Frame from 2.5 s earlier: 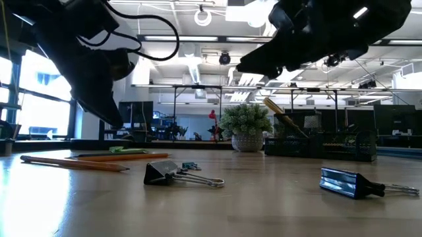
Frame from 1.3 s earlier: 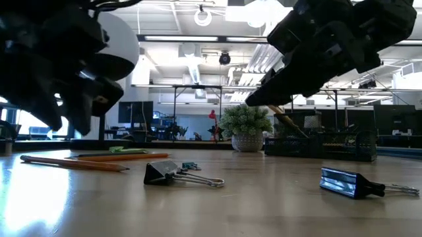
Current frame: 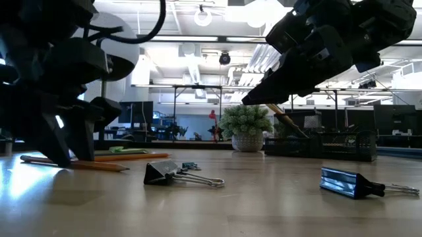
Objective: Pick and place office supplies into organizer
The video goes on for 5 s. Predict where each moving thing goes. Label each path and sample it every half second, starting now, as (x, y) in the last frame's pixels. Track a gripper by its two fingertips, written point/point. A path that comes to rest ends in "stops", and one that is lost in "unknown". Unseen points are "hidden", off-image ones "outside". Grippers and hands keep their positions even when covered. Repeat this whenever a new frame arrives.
orange pencil: (75, 163) (75, 163) (76, 163) (109, 144) (143, 157) (145, 157) stops
robot's left gripper: (96, 168)/(78, 171) (101, 176)/(92, 178) (103, 173)/(100, 174) (132, 145)/(132, 145) (156, 105)/(156, 105) (125, 116)/(125, 116) (118, 75)/(118, 75) (115, 47)/(115, 47) (118, 48)/(118, 48) (117, 52)/(117, 52) (114, 61)/(114, 61)
robot's right gripper: (248, 96)/(243, 101) (247, 99)/(243, 103) (245, 101)/(241, 104) (237, 100)/(237, 104) (232, 88)/(232, 97) (212, 92)/(214, 99) (153, 110)/(158, 115) (129, 136)/(141, 136) (128, 145)/(138, 145) (128, 144)/(136, 144) (133, 150)/(142, 150)

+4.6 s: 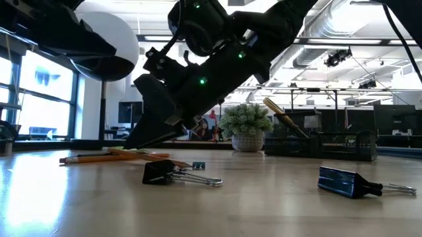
orange pencil: (148, 157) (148, 157) (148, 157) (148, 157) (145, 157) (166, 127) (192, 91) (241, 77) (294, 68) (288, 81) (282, 92)
small teal binder clip: (198, 165) (198, 165) (199, 165) (201, 165) (208, 165) stops
robot's left gripper: (117, 53)/(117, 53) (114, 61)/(114, 61) (115, 61)/(114, 61) (115, 61)/(114, 61) (113, 65)/(113, 65) stops
robot's right gripper: (128, 144)/(136, 144) (133, 150)/(141, 150) (133, 150)/(141, 150) (129, 145)/(137, 146) (121, 163)/(130, 161) (129, 158)/(130, 157) (166, 87)/(167, 87) (258, 59)/(258, 60) (282, 63)/(282, 63) (277, 71)/(278, 71) (271, 86)/(271, 87)

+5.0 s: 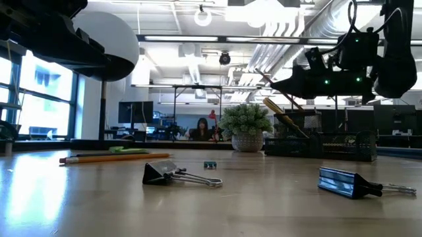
orange pencil: (282, 92) (290, 117) (292, 120) stops
robot's left gripper: (111, 64)/(111, 64) (111, 65)/(111, 65) (110, 65)/(110, 65) (111, 67)/(111, 67) (112, 72)/(112, 72) (114, 72)/(114, 72) (114, 73)/(114, 73) (115, 72)/(115, 72) (115, 74)/(115, 74) (116, 73)/(116, 73) (123, 65)/(123, 65)
robot's right gripper: (271, 86)/(271, 87) (275, 103)/(277, 104) (275, 100)/(278, 101) (269, 88)/(271, 88) (269, 58)/(270, 61) (222, 67)/(222, 68) (210, 87)/(210, 88) (224, 92)/(221, 94) (276, 117)/(265, 120) (349, 96)/(305, 117) (403, 131)/(335, 145)

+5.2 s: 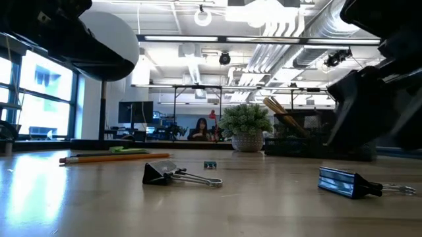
large black binder clip: (359, 184) (359, 184) (358, 181) (343, 146) (298, 67) (285, 93) (282, 107) (281, 117) hidden hidden hidden
robot's left gripper: (125, 62)/(125, 61) (124, 64)/(124, 63) (122, 66)/(122, 66) (122, 66)/(122, 66) (122, 66)/(122, 66) (122, 66)/(122, 66) (123, 76)/(123, 76) (127, 77)/(127, 77) stops
robot's right gripper: (390, 139)/(331, 147) (387, 194)/(325, 178) (366, 188)/(322, 176) (349, 142)/(321, 142) (286, 55)/(285, 56) (282, 99)/(284, 92) (281, 108)/(283, 103) (282, 116)/(285, 111) (282, 118)/(286, 112) (264, 115)/(268, 114) (224, 102)/(223, 108)

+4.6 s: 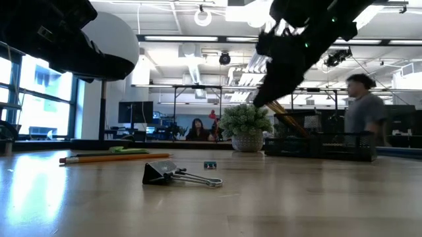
small teal binder clip: (210, 165) (210, 165) (210, 165) (210, 165) (210, 165) (200, 165) (202, 165) (206, 165) (207, 165) (207, 165) hidden
robot's right gripper: (253, 103)/(255, 107) (219, 112)/(217, 116) (207, 151)/(207, 152) (213, 158)/(211, 157) (212, 157)/(211, 155) (204, 170)/(203, 168) (206, 162)/(205, 161) (214, 129)/(214, 129) (212, 119)/(212, 123) (210, 143)/(213, 142) (203, 165)/(206, 160)

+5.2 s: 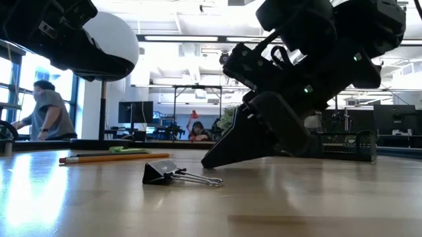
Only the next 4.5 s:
robot's right gripper: (209, 171)/(210, 165) (237, 169)/(234, 160) (277, 162)/(274, 157) (250, 144)/(255, 145) (250, 165)/(258, 164) (252, 164)/(258, 161) (254, 163)/(256, 162) (252, 145)/(253, 143) (257, 130)/(259, 131) (263, 168)/(265, 164)

